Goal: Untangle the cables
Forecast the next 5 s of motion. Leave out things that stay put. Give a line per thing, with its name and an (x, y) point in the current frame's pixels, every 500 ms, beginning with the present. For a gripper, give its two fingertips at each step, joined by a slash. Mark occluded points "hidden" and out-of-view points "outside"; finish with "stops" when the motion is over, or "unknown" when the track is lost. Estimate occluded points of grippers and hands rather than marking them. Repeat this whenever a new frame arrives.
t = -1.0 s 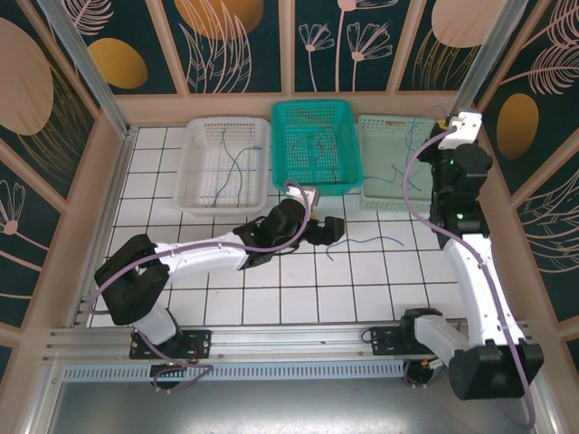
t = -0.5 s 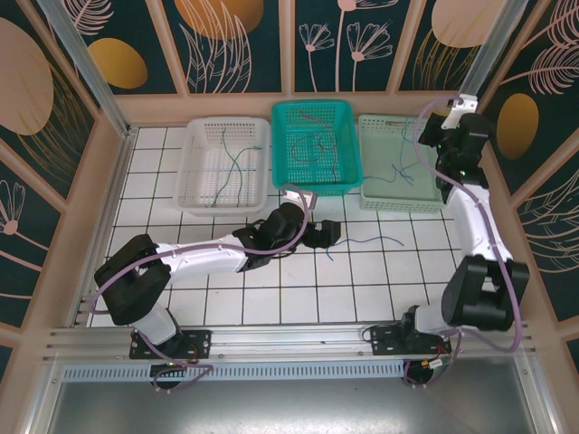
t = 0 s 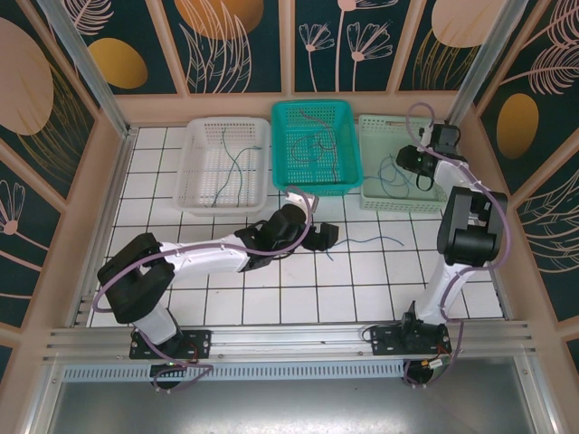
blue cable: (359, 241) (359, 241) (359, 241) (359, 241) (359, 241) (356, 239) (360, 216) (368, 182) (404, 166) (408, 156) (404, 157)
robot's left gripper: (309, 221)/(335, 228) (304, 223)/(332, 231) (307, 230)/(330, 242) (320, 240)/(333, 248) (320, 243)/(329, 249) (322, 245)/(322, 246) (326, 230)/(326, 231) (338, 200)/(339, 200) (370, 185)/(370, 185) (374, 178)/(374, 178) (378, 176)/(378, 176)
robot's right gripper: (401, 157)/(409, 160) (395, 147)/(422, 156) (394, 148)/(421, 154) (396, 152)/(421, 160) (397, 153)/(423, 160) (399, 160)/(425, 169) (409, 160)/(436, 171) (430, 161)/(455, 175) (426, 166)/(448, 179) (415, 169)/(432, 181) (397, 166)/(410, 178)

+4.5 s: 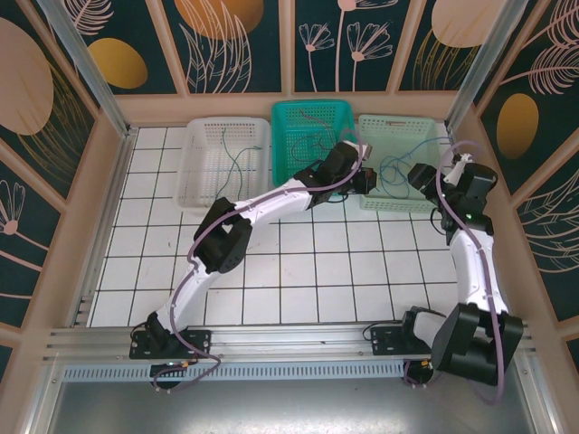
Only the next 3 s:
blue cable: (408, 156) (404, 157) (400, 158) (398, 162) (395, 167) stops
robot's left gripper: (374, 178)/(374, 178) (378, 177)/(378, 177) (369, 181)/(388, 182) (352, 178)/(378, 181) (302, 178)/(331, 188) (183, 198)/(218, 197) (152, 205)/(186, 199)
robot's right gripper: (415, 169)/(432, 181) (397, 165)/(410, 178) (398, 155)/(401, 157) (393, 145)/(407, 160) (382, 156)/(408, 162) (390, 192)/(420, 196) (391, 195)/(422, 199)

